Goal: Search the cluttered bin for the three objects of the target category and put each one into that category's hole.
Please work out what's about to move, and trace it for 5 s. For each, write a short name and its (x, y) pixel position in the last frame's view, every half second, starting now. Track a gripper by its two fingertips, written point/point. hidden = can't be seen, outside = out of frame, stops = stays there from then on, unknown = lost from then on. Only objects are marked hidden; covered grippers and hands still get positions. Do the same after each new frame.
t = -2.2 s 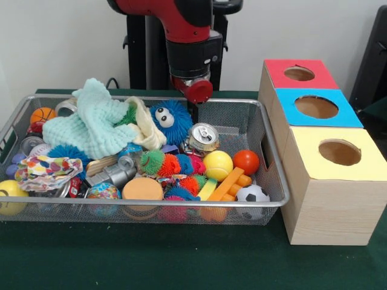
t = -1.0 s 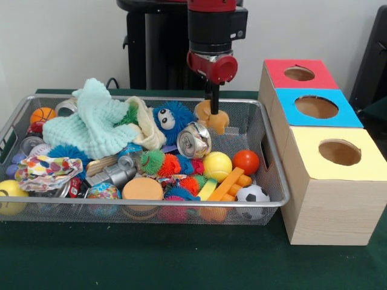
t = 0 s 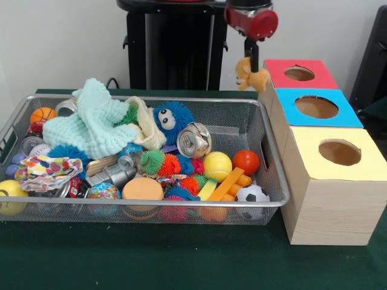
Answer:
small tan plush animal: (252, 76) (290, 58) (299, 63) (289, 65) (281, 66) (279, 66) (277, 69) stops
gripper: (253, 64)/(252, 64) (288, 50)/(287, 49) (293, 56)/(292, 55) (283, 58)/(282, 57) (276, 61)/(274, 60) (277, 65)/(267, 56) (270, 66)/(262, 57) (277, 70)/(270, 61) (283, 69)/(276, 60) (284, 68)/(277, 59) (280, 63)/(280, 63)

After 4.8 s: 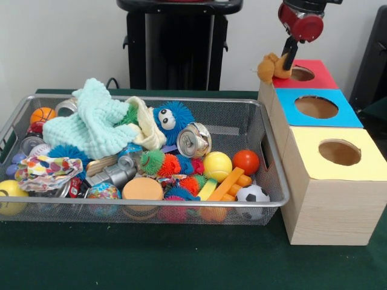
small tan plush animal: (275, 68) (275, 67) (281, 67) (301, 70) stops
gripper: (283, 66)/(277, 60) (280, 63)/(280, 63) (283, 64)/(283, 64) (308, 71)/(308, 71) (308, 73)/(308, 73) (307, 70)/(307, 69) (307, 67)/(299, 58) (304, 70)/(296, 60) (303, 70)/(295, 61) (299, 56)/(290, 47) (299, 48)/(291, 41)

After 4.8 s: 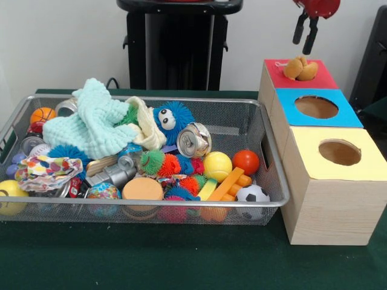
gripper: (300, 49)/(291, 41) (289, 42)/(289, 42) (296, 46)/(296, 46) (302, 49)/(302, 49) (297, 55)/(297, 55) (292, 69)/(292, 69) (295, 79)/(295, 79) (295, 80)/(295, 80) (295, 79)/(295, 79) (299, 71)/(299, 71) (302, 66)/(302, 66)

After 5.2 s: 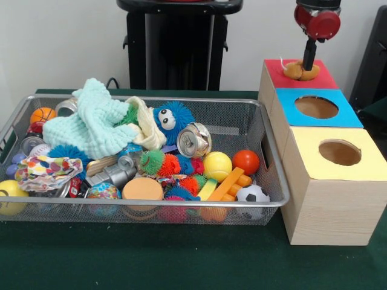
gripper: (302, 65)/(302, 65) (295, 63)/(295, 63) (297, 61)/(297, 61) (300, 72)/(300, 72) (295, 90)/(295, 90) (291, 95)/(291, 95) (290, 93)/(290, 93) (291, 70)/(291, 70) (281, 39)/(281, 39) (246, 31)/(246, 31) (201, 42)/(201, 42)

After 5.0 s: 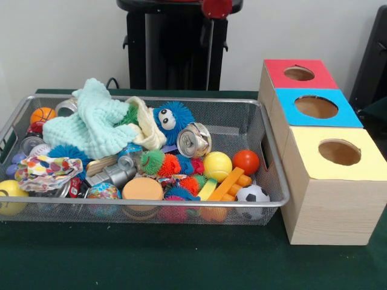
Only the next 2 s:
gripper: (201, 42)/(201, 42) (169, 63)/(169, 63) (171, 69)/(171, 69) (177, 71)/(177, 71) (177, 70)/(177, 70)

